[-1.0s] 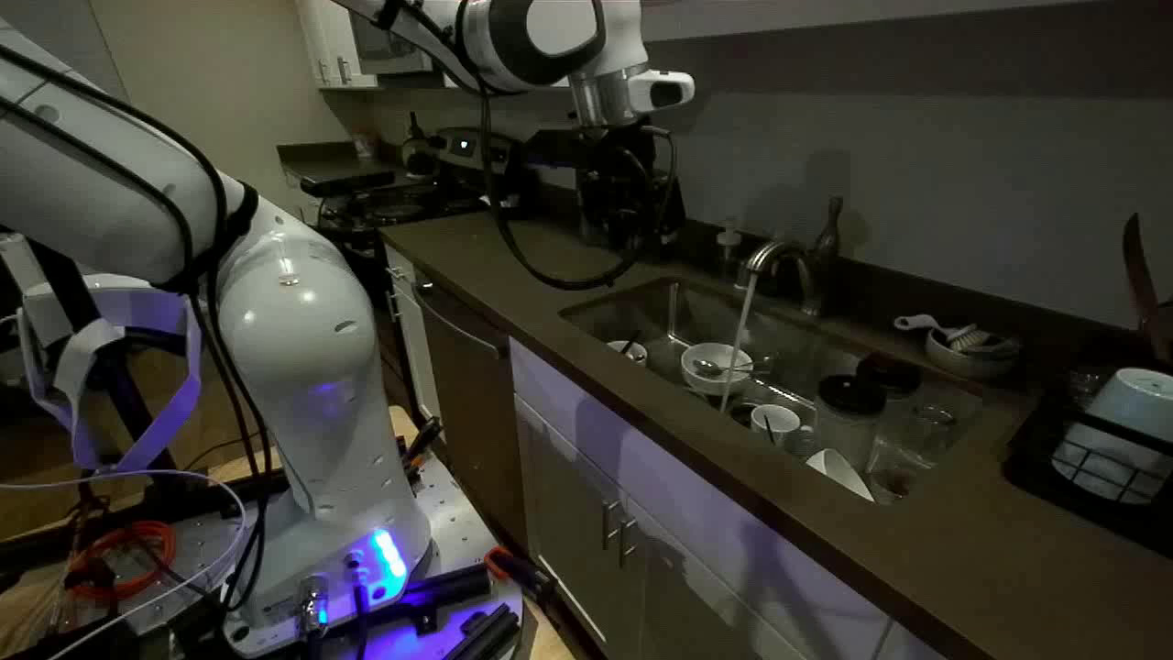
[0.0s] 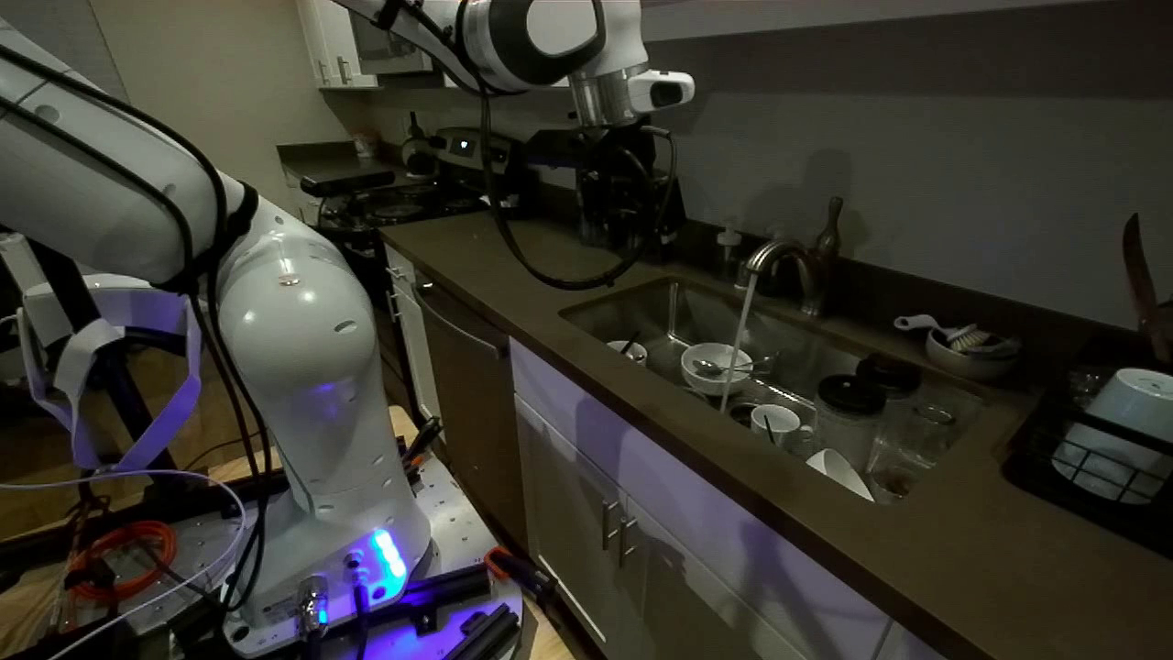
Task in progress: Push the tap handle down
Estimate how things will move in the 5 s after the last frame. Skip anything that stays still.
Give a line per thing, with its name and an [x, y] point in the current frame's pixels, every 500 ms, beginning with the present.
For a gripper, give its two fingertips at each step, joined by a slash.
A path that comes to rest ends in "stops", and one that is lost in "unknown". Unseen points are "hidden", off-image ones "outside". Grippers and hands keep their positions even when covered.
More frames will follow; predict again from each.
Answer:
gripper: [666, 260]/[623, 248] [666, 260]/[623, 248] [678, 252]/[634, 241] [733, 229]/[688, 219] [781, 197]/[737, 186] [823, 171]/[781, 162] [842, 173]/[804, 166] [840, 166]/[823, 164] [837, 168]/[837, 168] [847, 181]/[847, 181] [857, 186]/[857, 186]

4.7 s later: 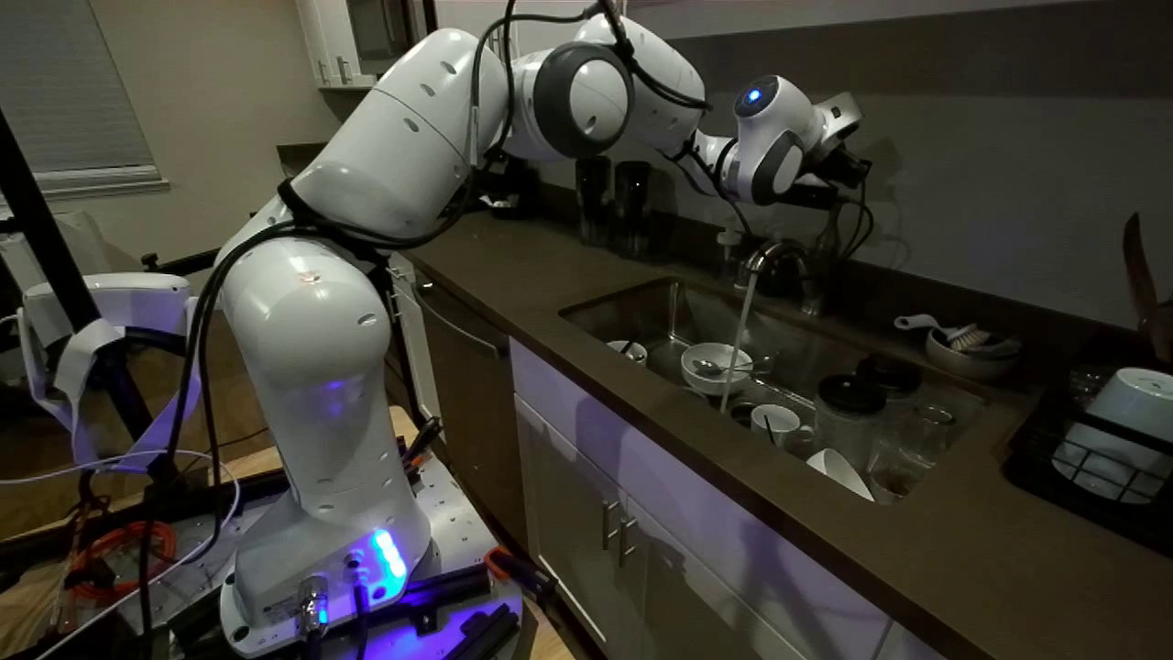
gripper: [854, 184]/[854, 184] [857, 188]/[856, 187] [851, 195]/[851, 195] [848, 198]/[848, 198] [842, 200]/[841, 200] [816, 206]/[816, 206] [831, 159]/[831, 159] [843, 129]/[842, 129] [801, 202]/[801, 202] [777, 284]/[776, 284] [812, 313]/[812, 313]

